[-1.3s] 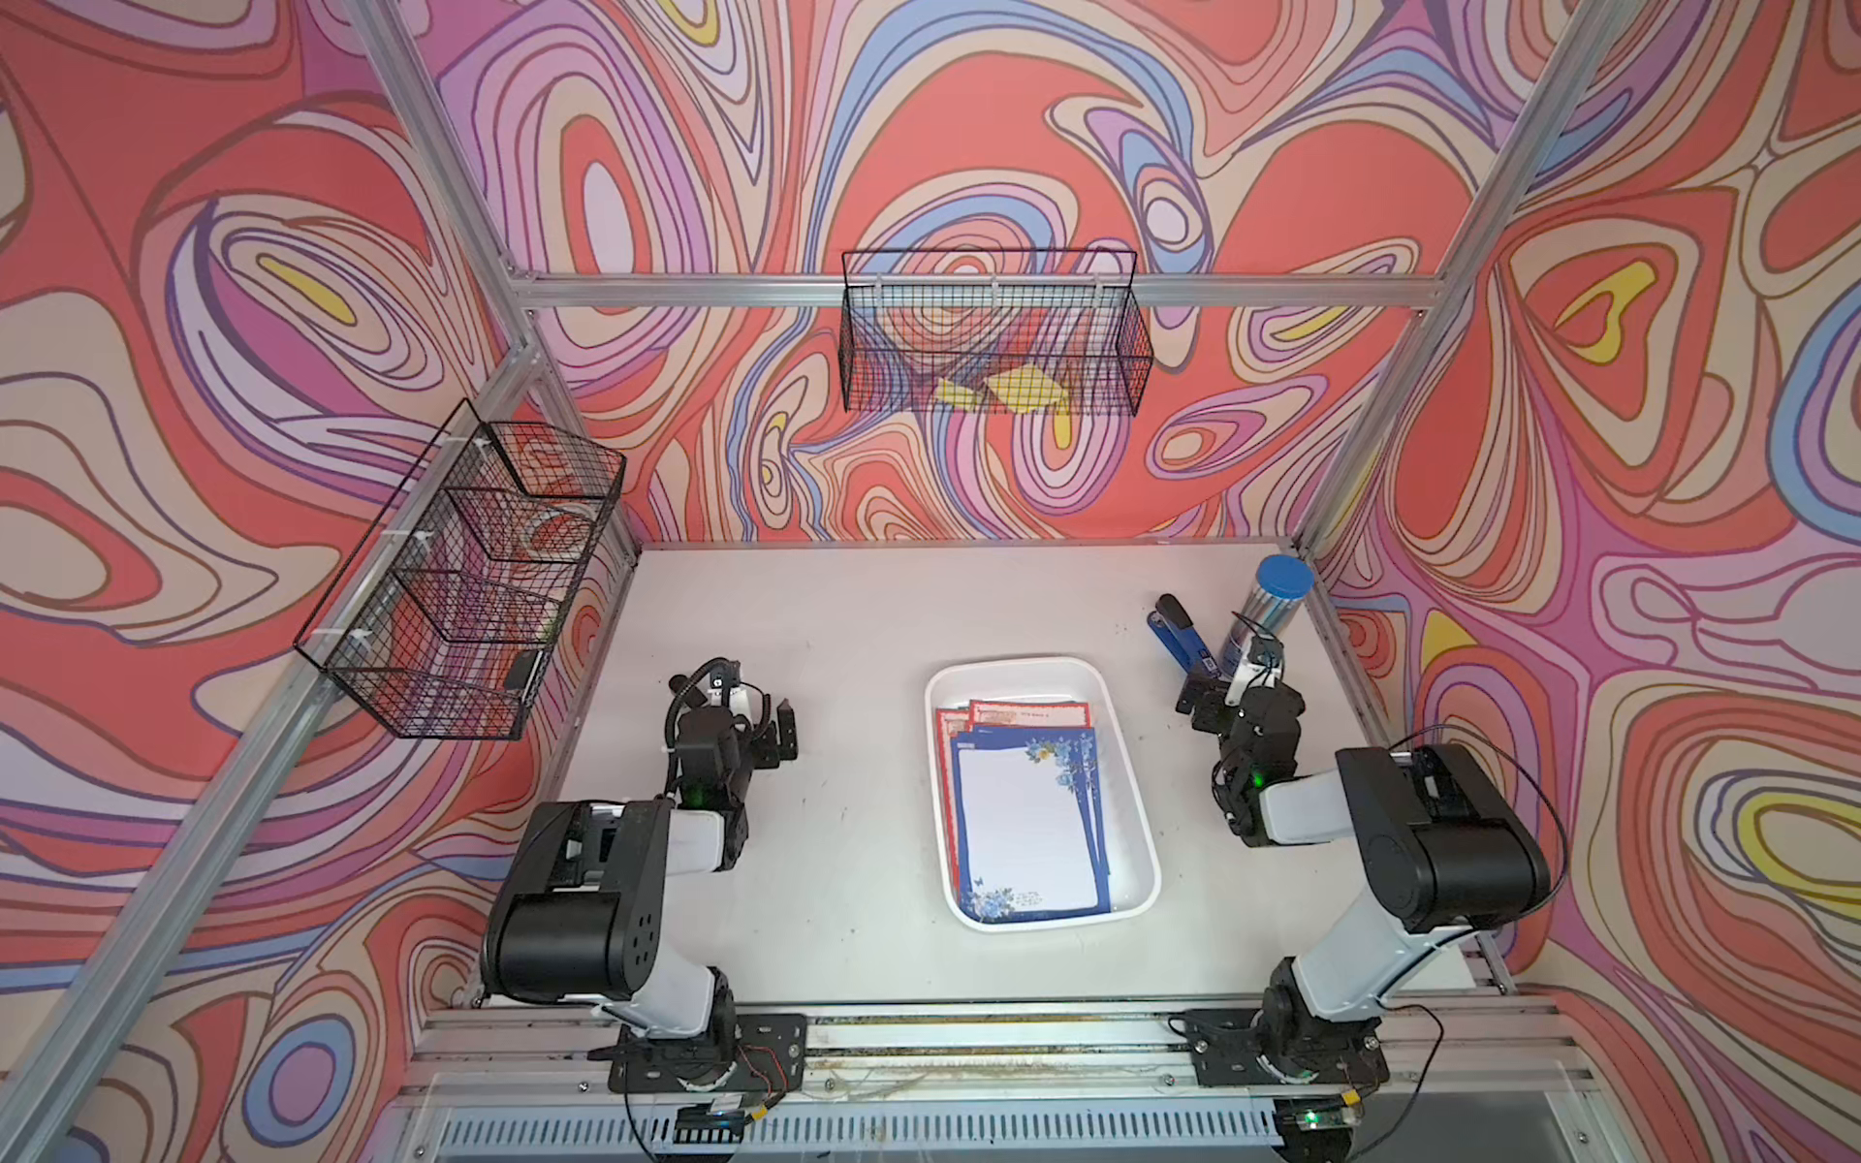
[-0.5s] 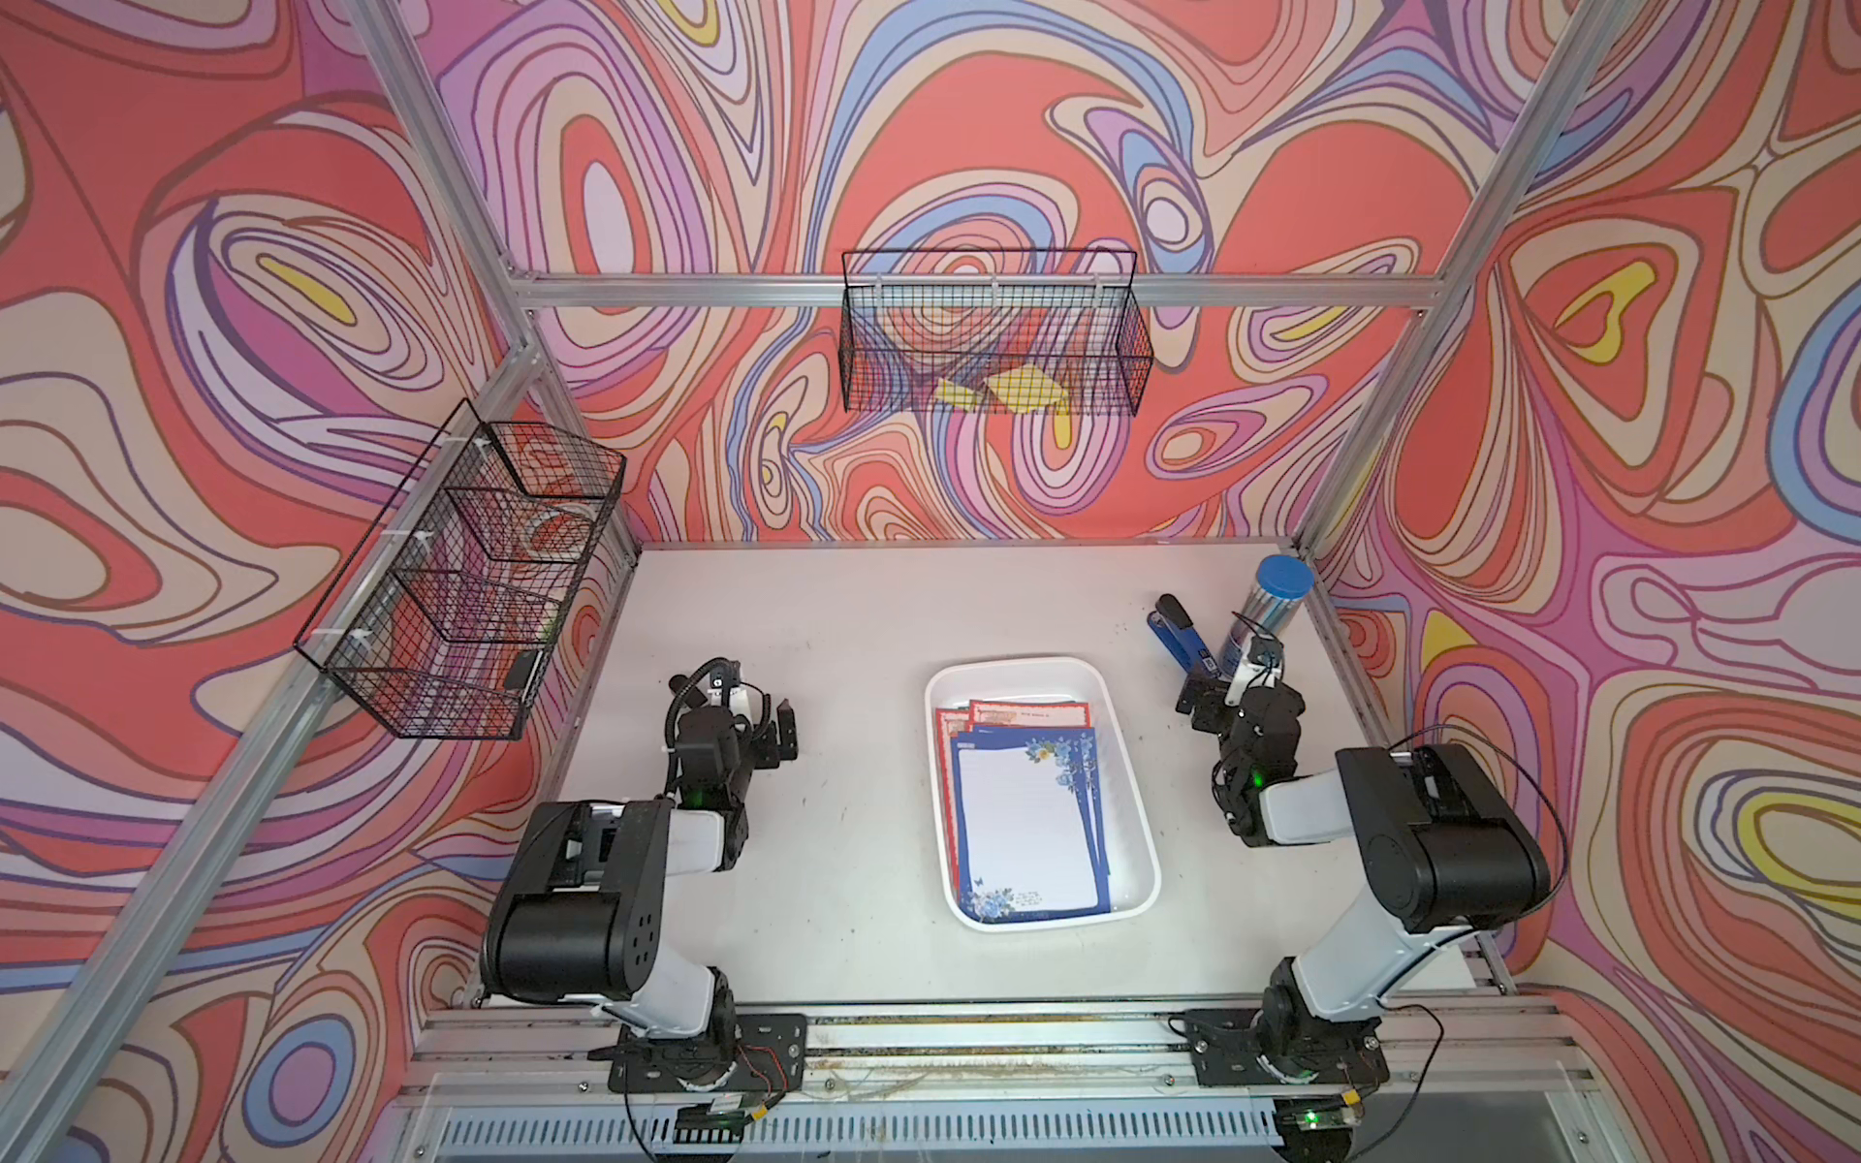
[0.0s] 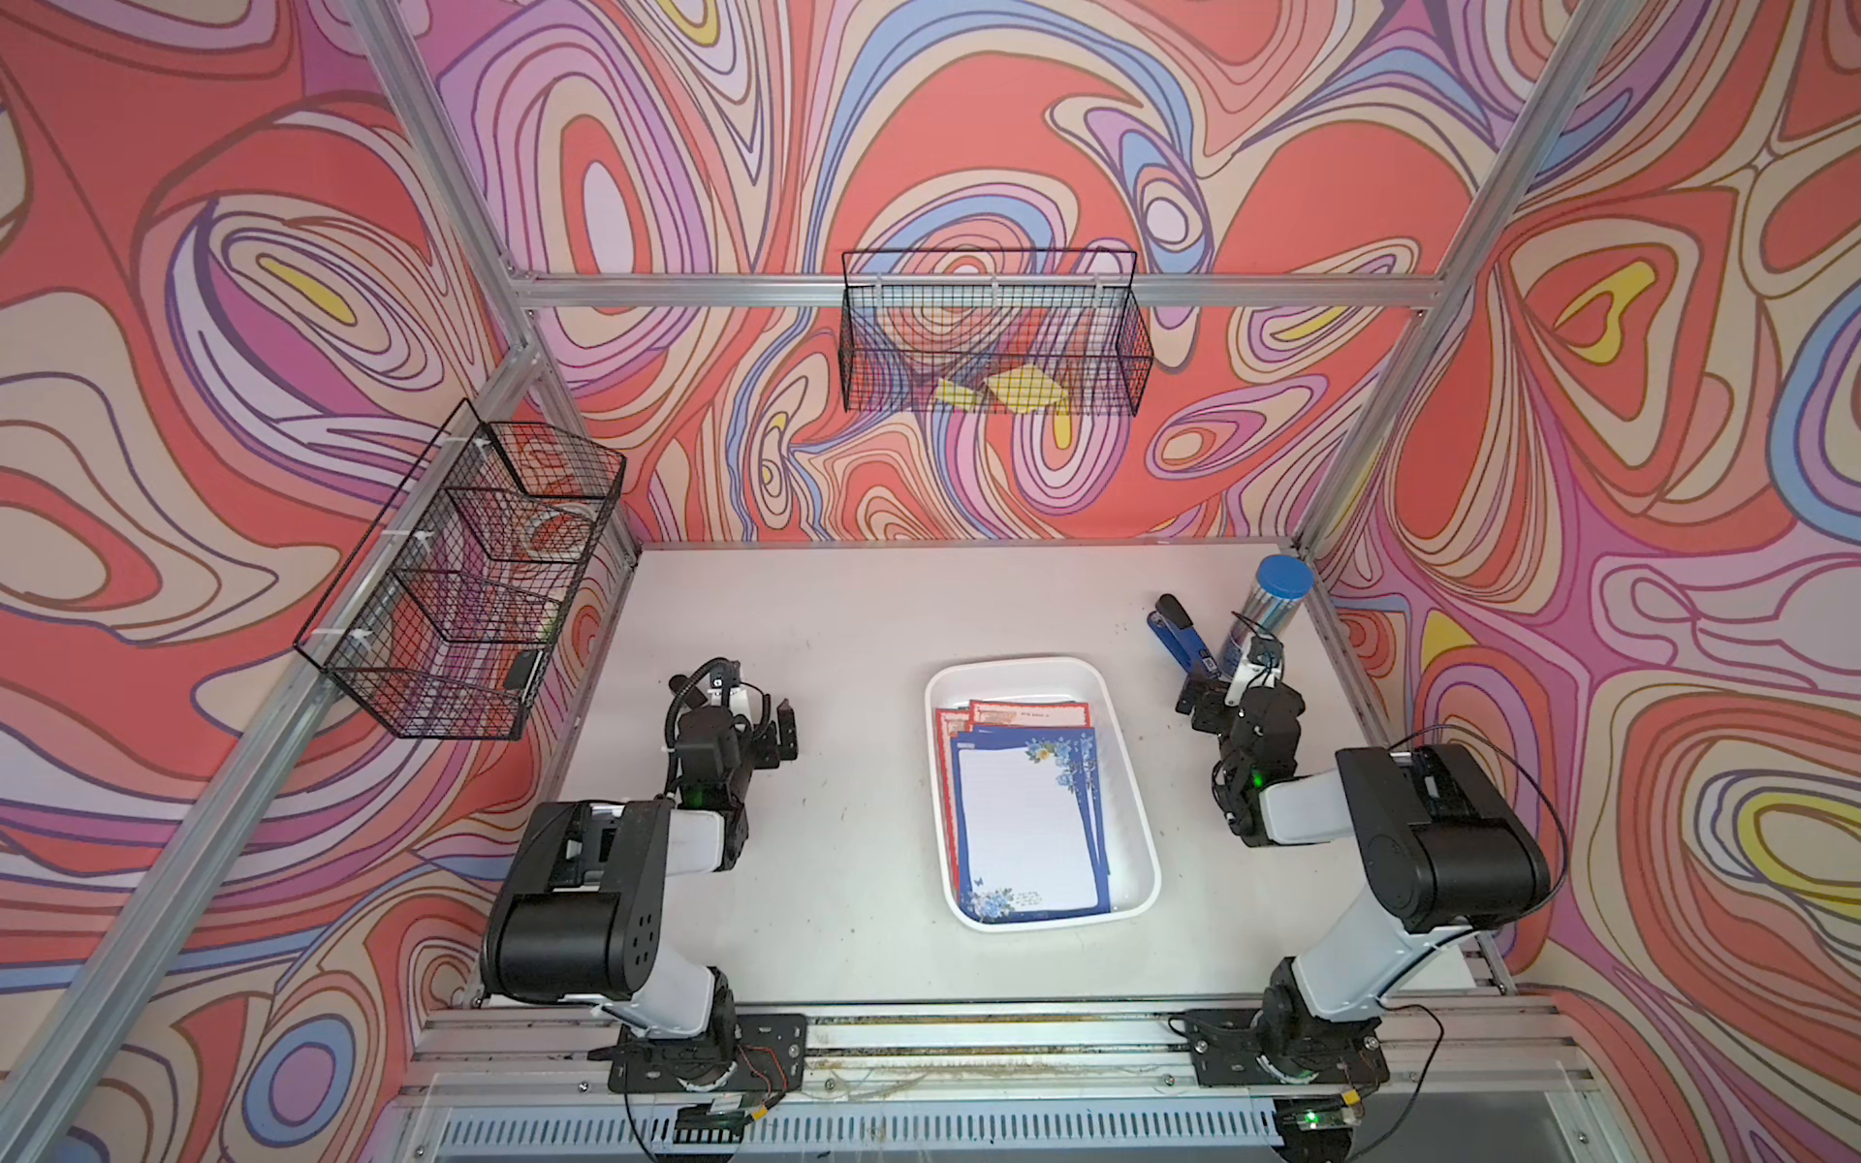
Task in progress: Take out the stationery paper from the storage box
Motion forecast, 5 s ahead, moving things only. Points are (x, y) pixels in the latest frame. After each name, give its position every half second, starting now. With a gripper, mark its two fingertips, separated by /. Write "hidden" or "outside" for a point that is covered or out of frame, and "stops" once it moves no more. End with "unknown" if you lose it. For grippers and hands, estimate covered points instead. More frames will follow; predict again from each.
robot's left gripper: (716, 706)/(785, 704) (694, 683)/(764, 674) (819, 636)/(875, 641) (884, 754)/(936, 753) (896, 766)/(948, 759) (906, 772)/(958, 764) (911, 782)/(963, 773) stops
robot's right gripper: (1194, 664)/(1262, 677) (1227, 648)/(1292, 664) (1132, 614)/(1182, 619) (1055, 727)/(1099, 728) (1052, 763)/(1088, 762) (1057, 792)/(1095, 792) (1055, 803)/(1093, 804) (1053, 808)/(1087, 810) (1053, 798)/(1090, 798) (1041, 781)/(1077, 781) (1036, 773)/(1074, 772)

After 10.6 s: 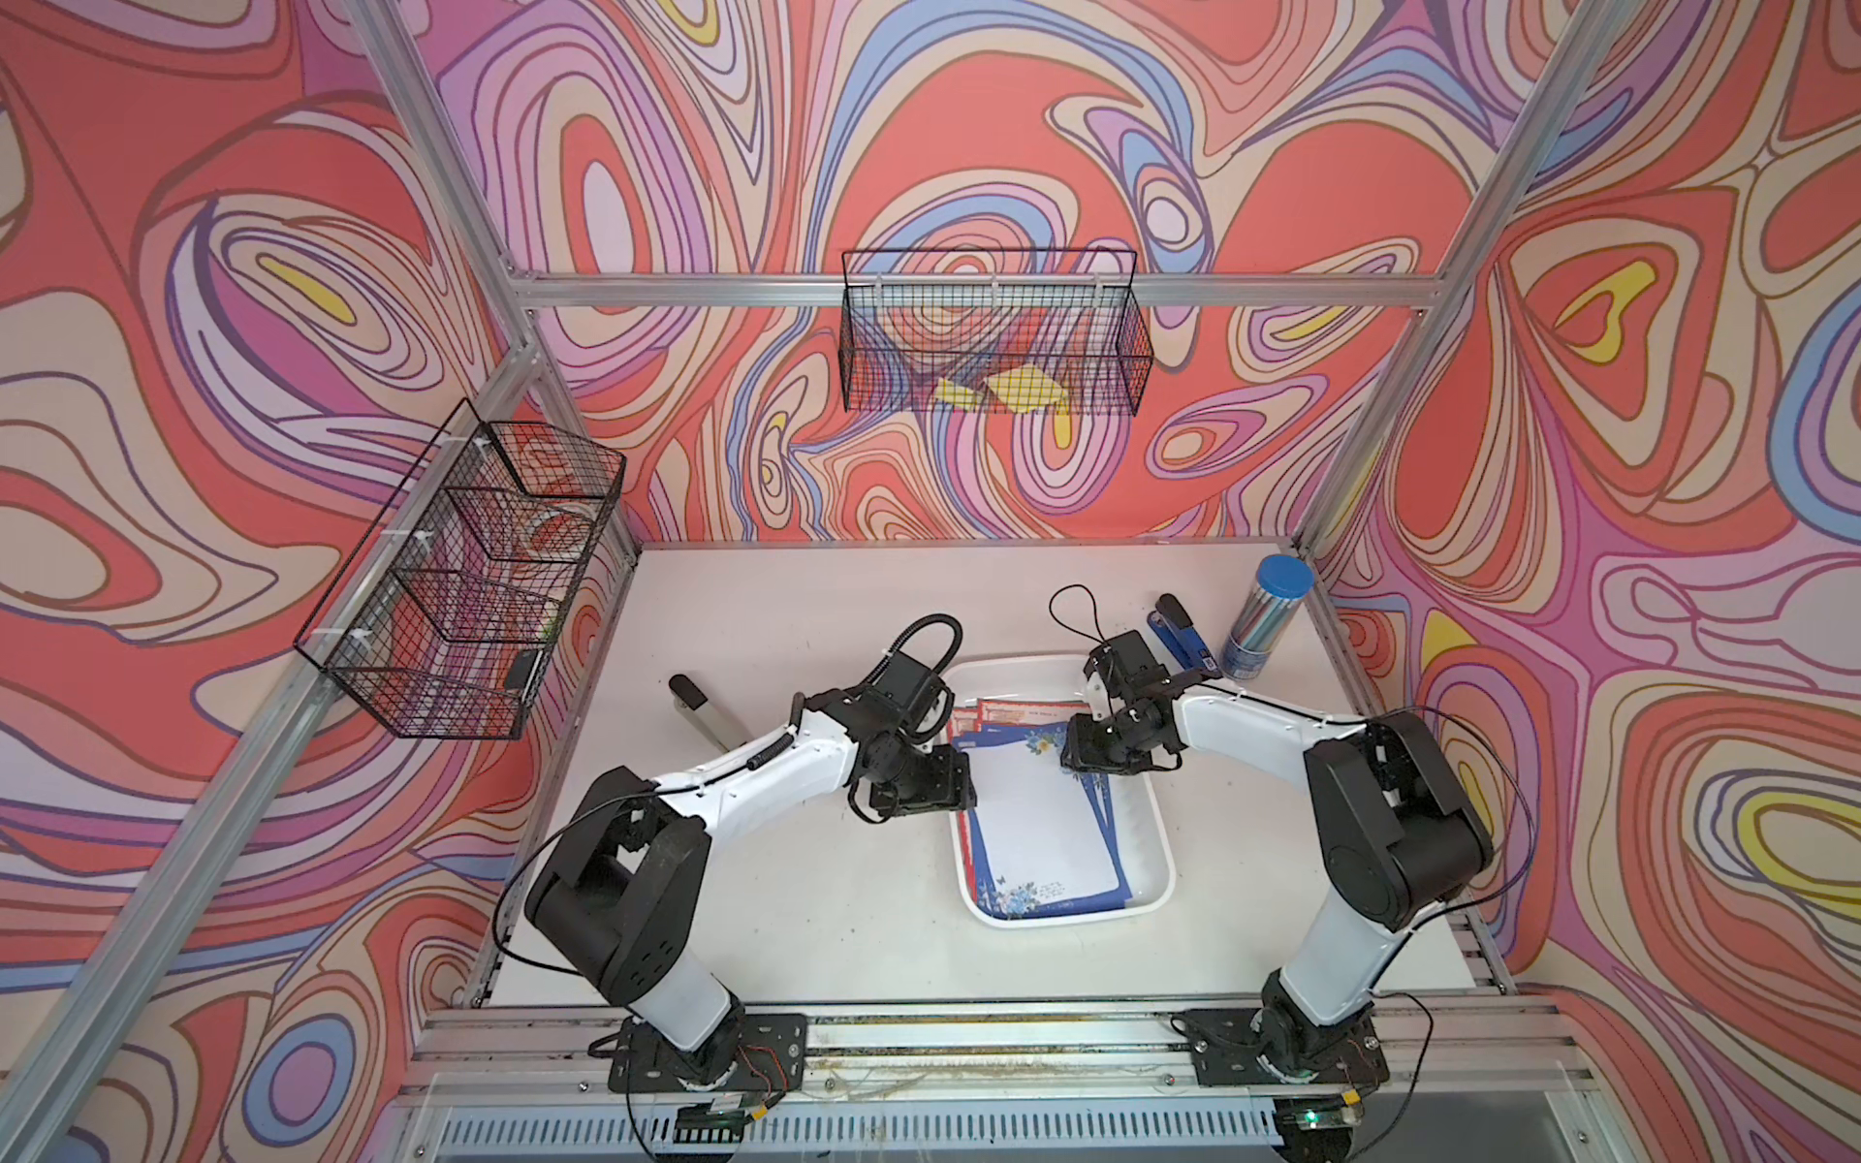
blue-bordered stationery sheet: (1035, 823) (1032, 823) (1023, 823) (1010, 823) (1000, 823) (997, 823) stops
robot's right gripper: (1061, 762)/(1088, 764) (1057, 767)/(1081, 770) (1051, 779)/(1078, 780) (1044, 776)/(1063, 779) (1038, 793)/(1052, 798) stops

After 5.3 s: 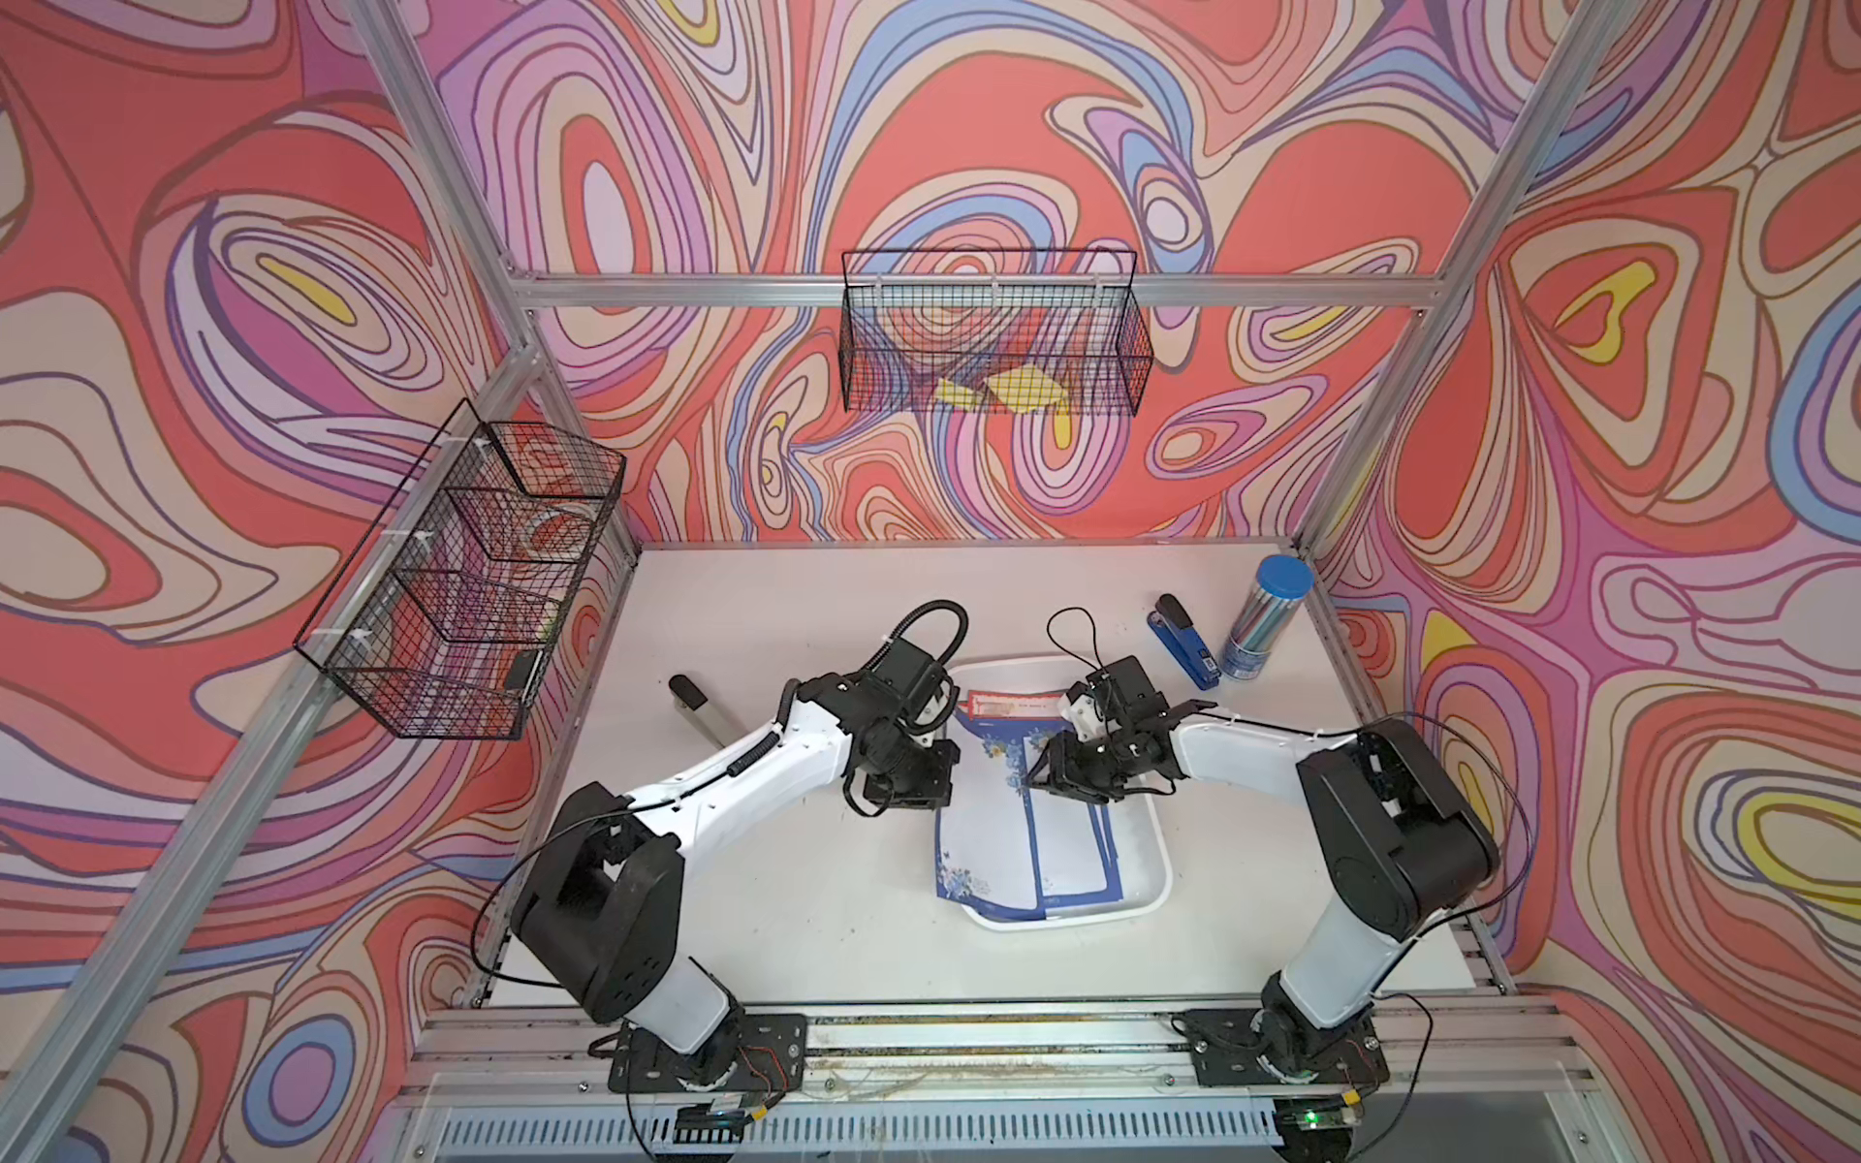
blue-bordered stationery sheet: (983, 817) (952, 743) (924, 700) (934, 699) (947, 700) (945, 691) (900, 692) (813, 760) (812, 798) (815, 804) (805, 811)
robot's left gripper: (946, 801)/(948, 801) (951, 731)/(953, 731) (894, 716)/(895, 716) (893, 737)/(894, 738) (891, 727)/(892, 728) (882, 713)/(883, 713) (725, 675)/(801, 675) (658, 692)/(743, 687) stops
robot's right gripper: (1028, 783)/(1050, 791) (1023, 751)/(1058, 761) (1005, 672)/(1017, 659) (978, 682)/(963, 664) (974, 671)/(958, 668) (971, 662)/(971, 662) (908, 653)/(908, 653) (822, 733)/(822, 733) (831, 761)/(832, 761) (850, 767)/(856, 768) (857, 765)/(871, 766)

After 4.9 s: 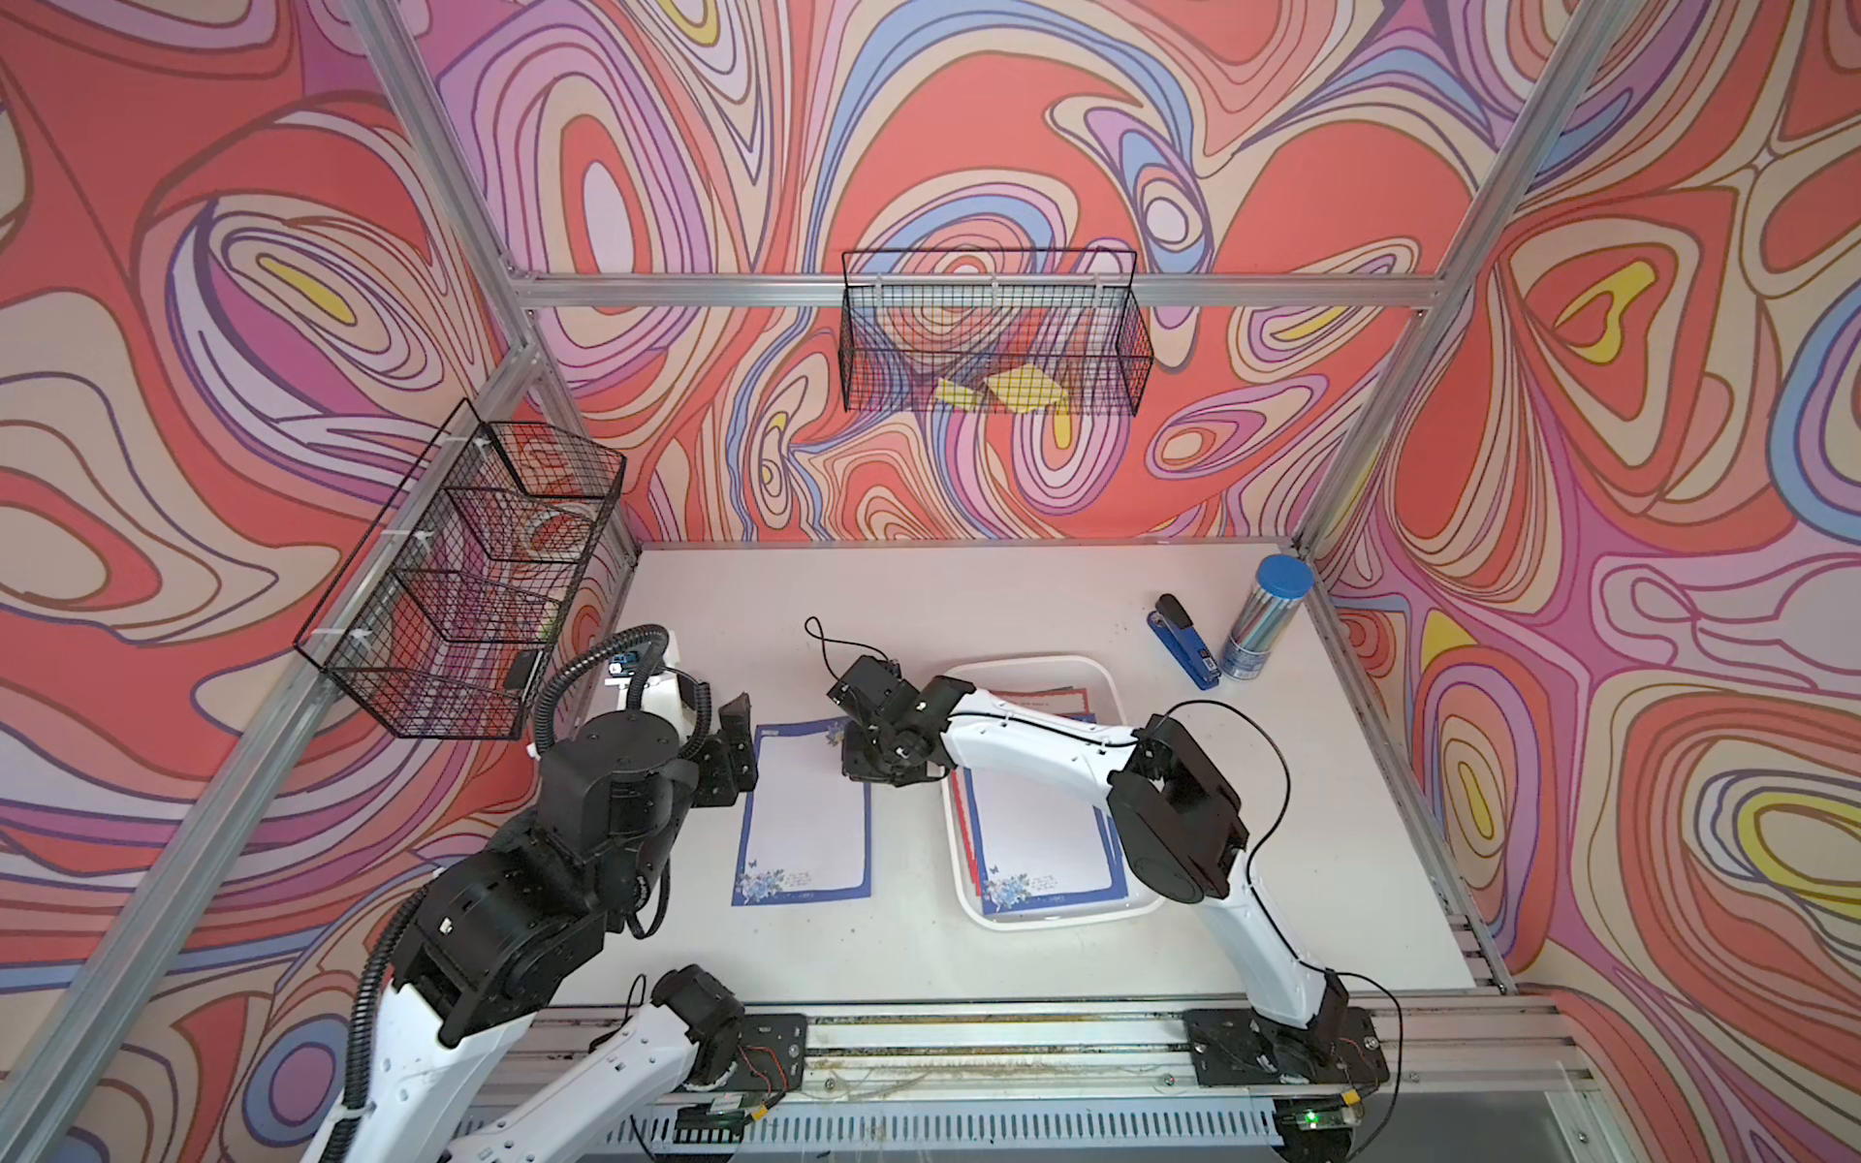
robot's left gripper: (663, 701)/(747, 698) (669, 701)/(753, 699) (724, 693)/(803, 698) (817, 691)/(884, 703) (879, 718)/(940, 727) (896, 765)/(952, 768) (904, 782)/(956, 783) (908, 786)/(958, 786) (912, 784)/(960, 784) (926, 787)/(960, 787) (940, 790)/(956, 790)
robot's right gripper: (855, 765)/(870, 766) (859, 762)/(876, 763) (877, 692)/(903, 692) (1004, 659)/(1031, 658) (1078, 709)/(1105, 708) (1081, 744)/(1107, 743) (1076, 764)/(1102, 764) (1069, 773)/(1099, 773) stops

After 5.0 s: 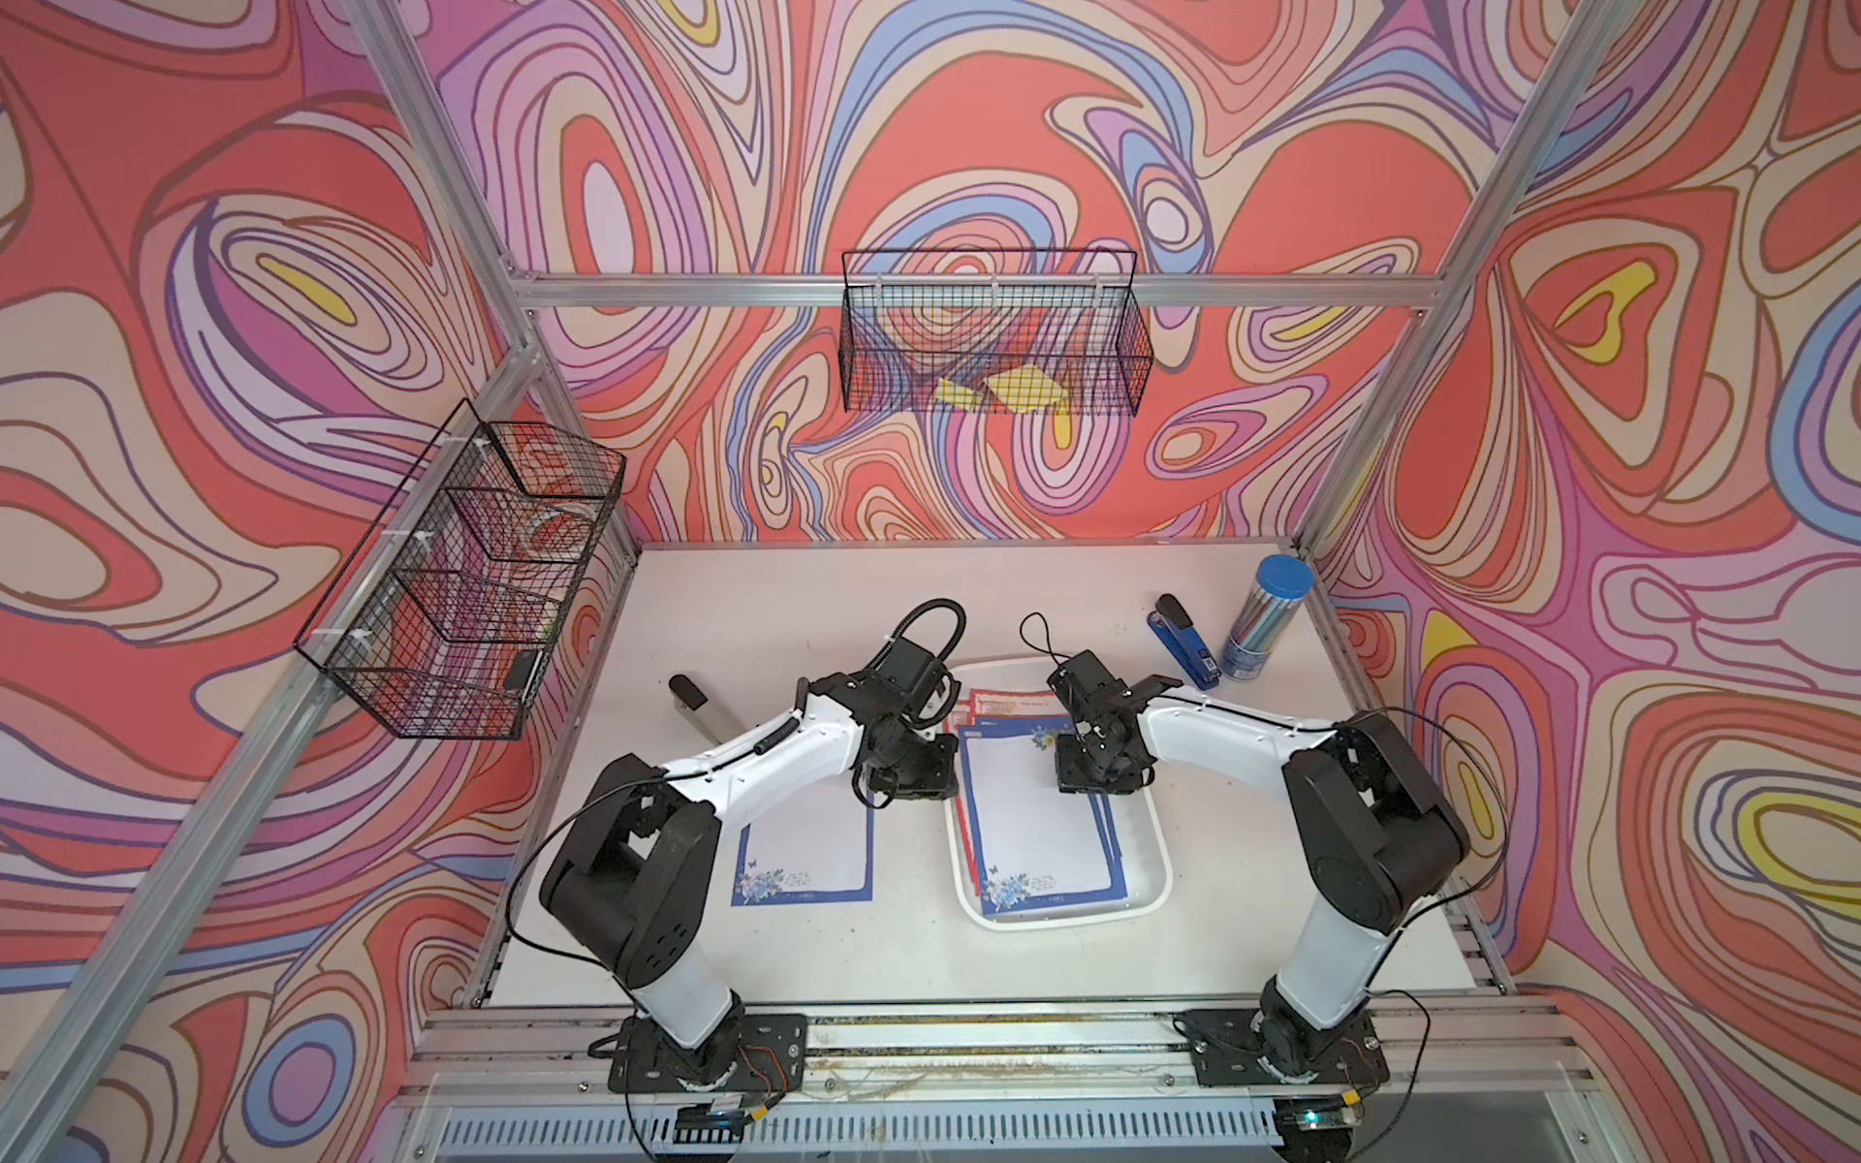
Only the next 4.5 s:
blue-bordered stationery sheet: (1041, 814) (1035, 814) (1028, 817) (1019, 817) (1014, 817) (1010, 817) (1011, 813) (1024, 802) (1073, 715) (1116, 611)
robot's left gripper: (941, 791)/(956, 790) (948, 785)/(955, 784) (949, 786)/(957, 785) (950, 783)/(957, 782) (952, 782)/(958, 782) (952, 782)/(958, 782) (952, 782)/(959, 781) (946, 779)/(971, 777) (923, 719)/(960, 720) (925, 651)/(966, 675)
robot's right gripper: (1064, 782)/(1096, 784) (1068, 789)/(1096, 791) (1063, 783)/(1087, 786) (1059, 780)/(1075, 782) (1048, 782)/(1058, 784) (1036, 785)/(1047, 788) (1038, 791)/(1047, 793) (1066, 783)/(1066, 783) (1101, 687)/(1101, 687) (1153, 609)/(1153, 609)

